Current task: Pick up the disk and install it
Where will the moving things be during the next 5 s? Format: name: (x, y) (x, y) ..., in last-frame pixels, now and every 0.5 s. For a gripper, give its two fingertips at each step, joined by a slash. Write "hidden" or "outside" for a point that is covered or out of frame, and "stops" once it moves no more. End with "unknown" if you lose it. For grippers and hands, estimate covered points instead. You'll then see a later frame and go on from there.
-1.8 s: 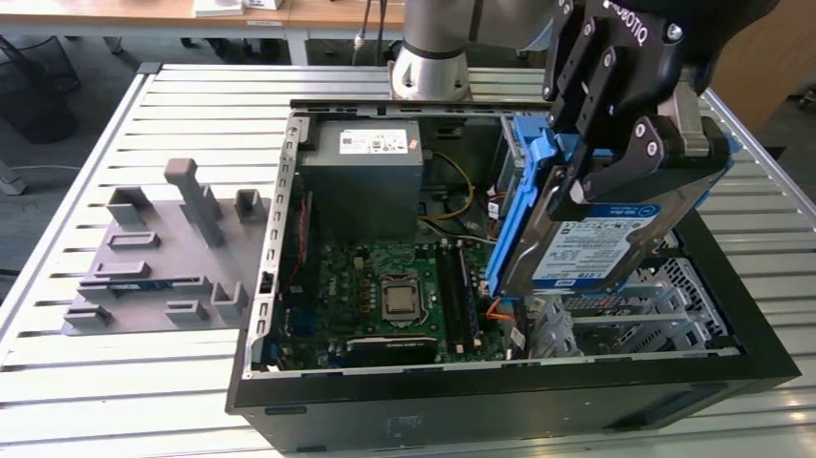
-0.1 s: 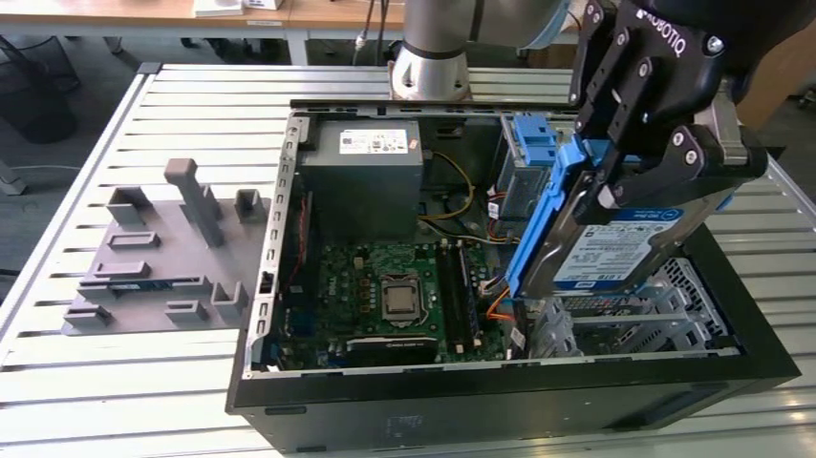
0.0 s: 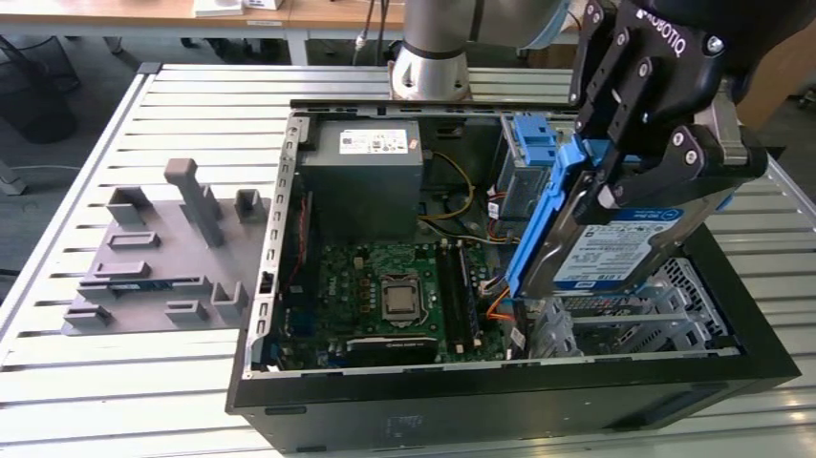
hard disk in blue caddy: (620, 220) (626, 223) (631, 225) (636, 227) (644, 228) (650, 229) (657, 230) (663, 231) (667, 232) stops
black Robotiq gripper: (590, 219)/(588, 197) (598, 223)/(595, 201) (604, 225)/(601, 204) (610, 227)/(608, 205) (619, 228)/(617, 206) (627, 229)/(625, 207) (635, 230)/(633, 208) (642, 231)/(639, 209) (646, 232)/(644, 210) (648, 232)/(646, 211) (653, 234)/(650, 213)

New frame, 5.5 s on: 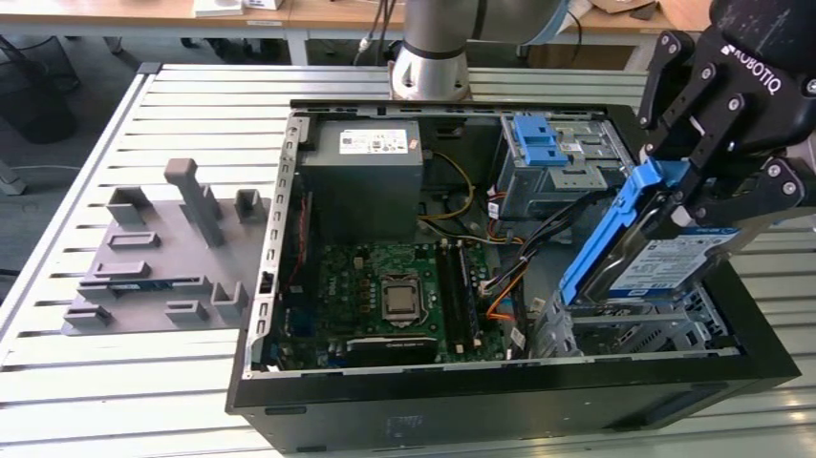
hard disk in blue caddy: (676, 237) (677, 238) (677, 240) (678, 242) (677, 244) (675, 246) (674, 248) (672, 250) (670, 252) (667, 255) (665, 258)
black Robotiq gripper: (659, 237)/(655, 215) (660, 239)/(657, 217) (662, 241)/(658, 219) (663, 243)/(659, 221) (662, 245)/(658, 224) (660, 248)/(656, 226) (659, 250)/(655, 228) (657, 252)/(653, 231) (655, 255)/(651, 233) (652, 258)/(648, 236) (649, 260)/(646, 240)

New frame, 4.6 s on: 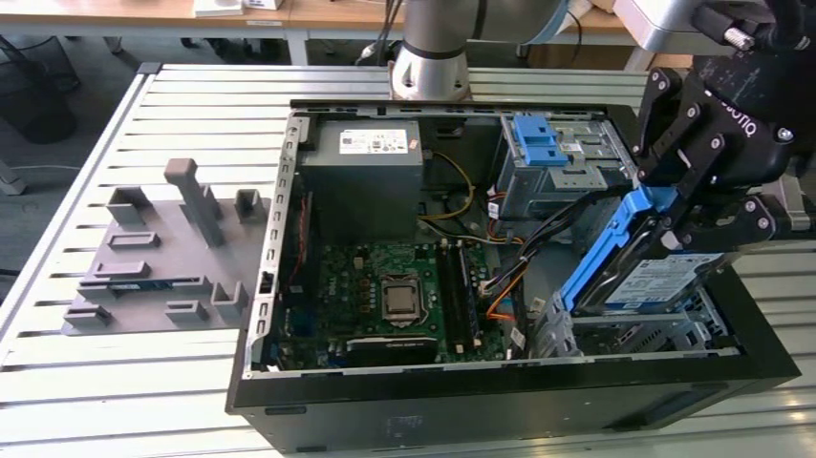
hard disk in blue caddy: (667, 256) (664, 258) (661, 261) (659, 264) (656, 266) (654, 269) (651, 271) (649, 273) (646, 275) (643, 278) (641, 280)
black Robotiq gripper: (651, 258)/(648, 237) (649, 261)/(645, 240) (646, 264)/(642, 243) (644, 267)/(640, 246) (642, 270)/(638, 249) (640, 273)/(636, 252) (638, 275)/(634, 255) (635, 278)/(632, 257) (633, 280)/(629, 260) (630, 283)/(626, 263) (627, 286)/(623, 266)

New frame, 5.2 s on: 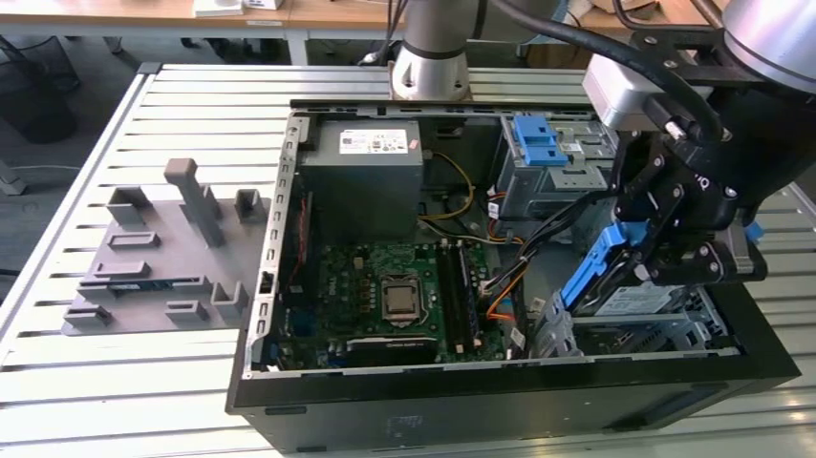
hard disk in blue caddy: (640, 281) (637, 284) (635, 286) (634, 288) (630, 291) (628, 293) (626, 295) (624, 297) stops
black Robotiq gripper: (626, 288)/(622, 267) (623, 290)/(620, 270) (621, 293)/(618, 273) (620, 295)/(616, 276) (616, 299)/(613, 280) (614, 301)/(611, 281) (612, 302)/(609, 283) (610, 305)/(607, 286) (608, 307)/(606, 288) stops

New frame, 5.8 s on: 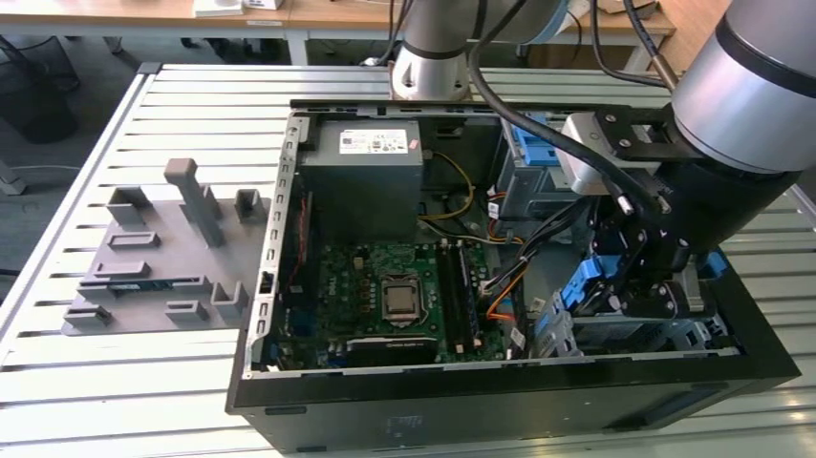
hard disk in blue caddy: (617, 304) (613, 309) (608, 313) (604, 318) stops
black Robotiq gripper: (603, 313)/(600, 295) (603, 312)/(598, 290) (603, 312)/(595, 286) (603, 311)/(592, 281) (603, 310)/(590, 278) (601, 308)/(591, 280) (600, 305)/(591, 283) (599, 303)/(591, 285) (601, 301)/(595, 286) (608, 300)/(602, 286) (615, 299)/(609, 285)

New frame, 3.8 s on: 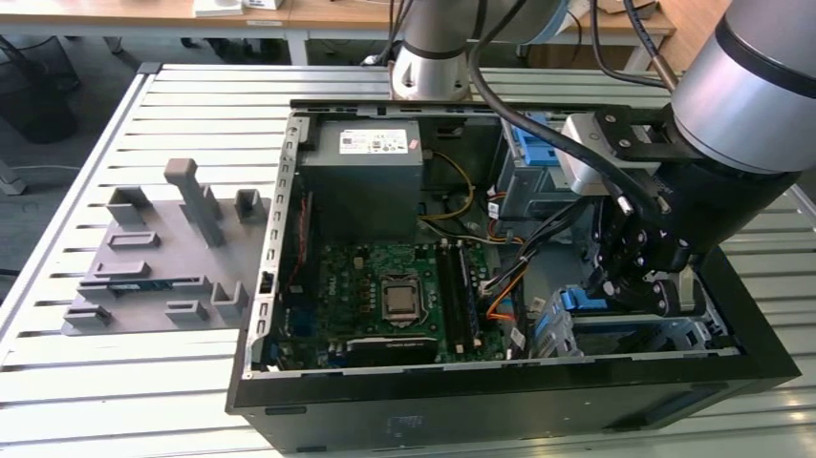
black Robotiq gripper: (598, 302)/(592, 286) (605, 300)/(599, 286) (612, 299)/(606, 286) (619, 298)/(614, 285) (626, 296)/(621, 283) (633, 292)/(628, 279) (640, 288)/(635, 275) (646, 284)/(641, 271) (651, 278)/(646, 266) (652, 272)/(647, 260) (653, 267)/(648, 254)

